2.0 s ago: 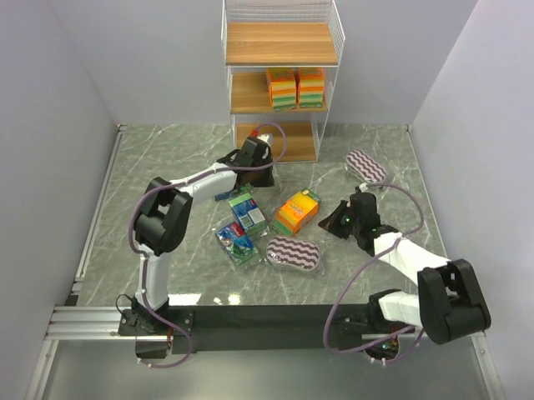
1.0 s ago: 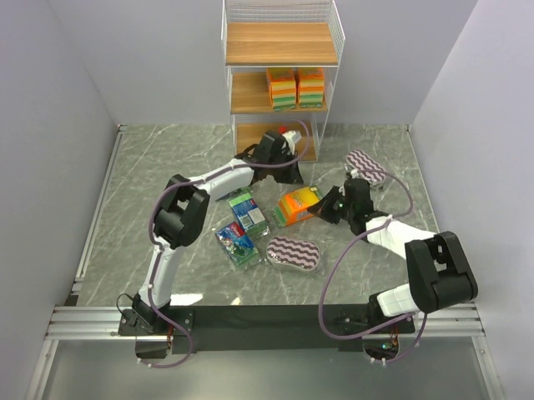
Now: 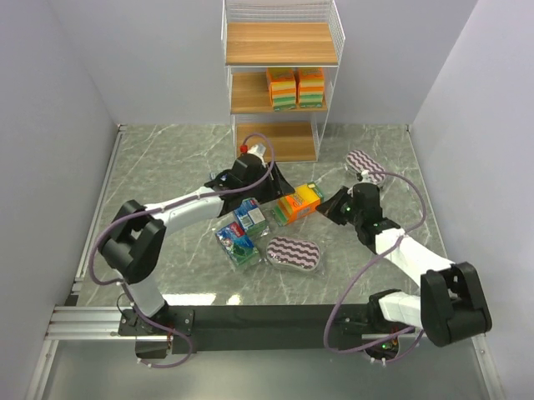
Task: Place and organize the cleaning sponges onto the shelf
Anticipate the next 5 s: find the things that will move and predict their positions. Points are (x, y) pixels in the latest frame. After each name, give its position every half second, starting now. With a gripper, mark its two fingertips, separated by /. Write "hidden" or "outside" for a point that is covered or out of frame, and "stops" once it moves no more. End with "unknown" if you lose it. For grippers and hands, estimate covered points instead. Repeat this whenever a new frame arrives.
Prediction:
orange sponge pack: (298, 203) (298, 203) (303, 200) (297, 195) (274, 159) (254, 129) (248, 128) (249, 125) (249, 113) (252, 99) (257, 89)
robot's left gripper: (280, 195)/(292, 190) (282, 205)/(292, 199) (291, 199)/(291, 199) (288, 201)/(288, 201) (282, 174)/(282, 174) (241, 137)/(241, 137) (237, 128)/(237, 128) (240, 130)/(240, 130) (240, 121)/(240, 121) (247, 104)/(247, 104) (253, 90)/(253, 90)
robot's right gripper: (317, 207)/(317, 207) (321, 211)/(321, 211) (323, 212)/(323, 212) (325, 214)/(325, 214) (327, 212)/(327, 212) (327, 215)/(327, 215) stops

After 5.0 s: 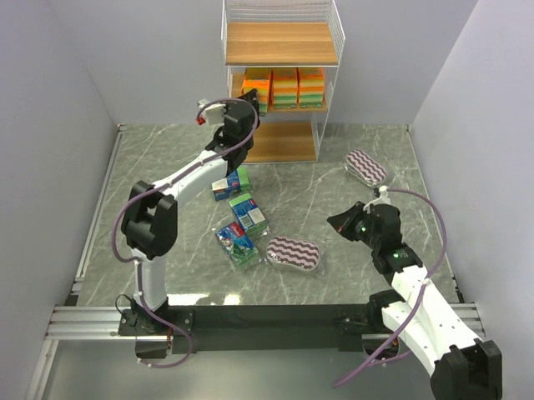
purple zigzag sponge pack: (294, 253) (294, 253) (294, 253) (294, 253) (294, 253) (291, 254) (291, 246) (300, 217) (301, 177) (298, 153) (294, 141)
robot's left gripper: (252, 90)/(252, 90) (249, 87)/(249, 87) (255, 86)/(255, 83) (259, 98)/(256, 84) (258, 111)/(260, 97) (243, 165)/(252, 159) (234, 195)/(244, 190) (230, 200)/(241, 196) (224, 208)/(233, 204) (220, 210)/(229, 207) (218, 215)/(226, 211)
robot's right gripper: (329, 218)/(329, 218) (330, 221)/(330, 221) (330, 223)/(330, 223) (329, 223)/(329, 223) (321, 222)/(334, 229) (311, 250)/(326, 256) (307, 255)/(307, 255) (323, 221)/(323, 221) (319, 183)/(319, 183) (308, 160)/(308, 160) (303, 153)/(303, 153)

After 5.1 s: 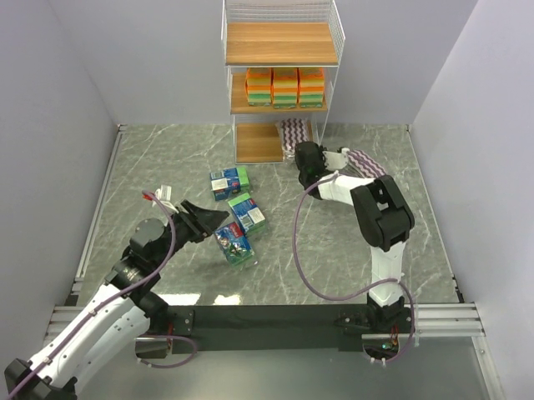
purple zigzag sponge pack: (366, 168) (366, 168) (366, 168) (366, 168) (366, 168) (366, 168) (366, 168) (339, 203) (321, 226) (318, 231) (317, 232)
robot's left gripper: (218, 216)/(226, 212) (219, 217)/(226, 213) (218, 217)/(226, 212) (219, 217)/(227, 213) (229, 217)/(236, 212) (231, 215)/(236, 211) (229, 219)/(235, 214) (241, 226)/(247, 221) (279, 215)/(286, 212) (285, 207)/(295, 209) (286, 220)/(297, 223)
robot's right gripper: (302, 151)/(302, 151) (298, 153)/(298, 153) (297, 144)/(298, 149) (302, 155)/(308, 176) (370, 171)/(373, 177) (390, 134)/(390, 134) (374, 154)/(374, 154) (349, 191)/(349, 191) (329, 212)/(329, 212) (325, 220)/(325, 220) (325, 221)/(325, 221)

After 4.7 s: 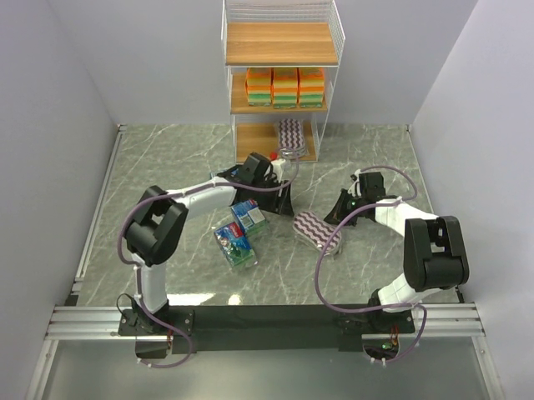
purple zigzag sponge pack: (317, 232) (317, 232) (317, 234) (299, 219) (287, 192) (277, 163) (266, 134) (261, 132) (260, 132) (265, 135) (267, 138)
robot's left gripper: (281, 213)/(293, 216) (289, 220)/(300, 223) (297, 221)/(301, 222) (291, 216)/(291, 216) (257, 164)/(257, 164) (240, 152)/(240, 152) (255, 146)/(255, 146) (256, 136)/(256, 136) (256, 135)/(256, 135) (261, 150)/(261, 150) (261, 158)/(265, 139)
robot's right gripper: (325, 220)/(325, 220) (324, 221)/(324, 221) (324, 221)/(324, 221) (329, 215)/(329, 215) (342, 205)/(343, 205) (342, 205)/(343, 206) (342, 205)/(342, 205) (339, 211)/(339, 211) (336, 213)/(336, 213) (333, 215)/(333, 215) (332, 217)/(332, 217)

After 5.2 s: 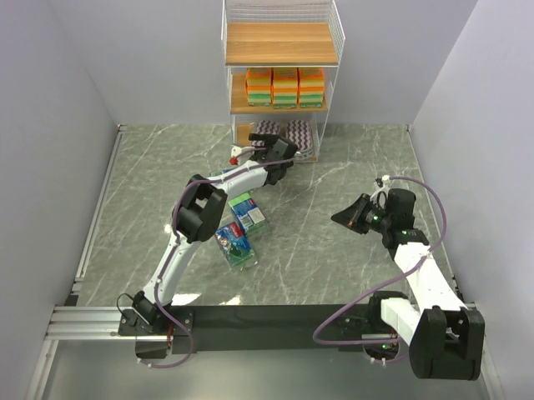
blue-green sponge pack with barcode: (248, 213) (248, 213) (248, 213) (248, 213) (248, 213) (248, 213) (251, 209) (274, 205) (289, 178) (301, 115) (321, 54)
robot's left gripper: (261, 159)/(266, 136) (267, 155)/(272, 133) (251, 153)/(265, 140) (218, 179)/(236, 176) (211, 197)/(232, 193) (211, 200)/(233, 195) (208, 203)/(229, 197) (208, 204)/(230, 197) (206, 205)/(227, 197) (205, 205)/(227, 197) (201, 207)/(221, 198)
robot's right gripper: (332, 217)/(332, 217) (330, 213)/(338, 218) (320, 211)/(332, 220) (270, 214)/(287, 222) (254, 219)/(266, 230) (248, 217)/(258, 229) (262, 215)/(265, 217) (290, 212)/(290, 212) (295, 188)/(295, 188) (315, 119)/(315, 119) (328, 55)/(328, 55)

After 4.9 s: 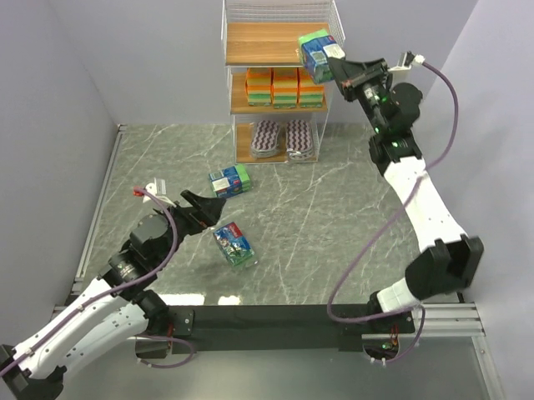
blue-green sponge pack with barcode: (321, 56) (316, 41) (311, 36) (310, 34) stops
blue-green sponge pack with red logo: (234, 244) (234, 244) (234, 244) (234, 244) (234, 244) (234, 244) (234, 244) (234, 244) (234, 244) (237, 244) (245, 240)
robot's left gripper: (202, 206)/(222, 198) (199, 207)/(218, 198) (197, 210)/(216, 201) (197, 211)/(216, 202) (196, 212)/(214, 203) (195, 212)/(214, 203) (210, 221)/(234, 213) (214, 205)/(214, 205) (223, 217)/(223, 217) (226, 227)/(226, 227) (230, 234)/(230, 234)
robot's right gripper: (329, 59)/(329, 59) (319, 38)/(319, 38) (312, 41)/(312, 41) (312, 38)/(312, 38) (309, 31)/(312, 40) (318, 48)/(327, 68) (288, 170)/(307, 177) (292, 242)/(294, 242) (258, 278)/(258, 278) (242, 263)/(242, 263) (272, 223)/(275, 222)

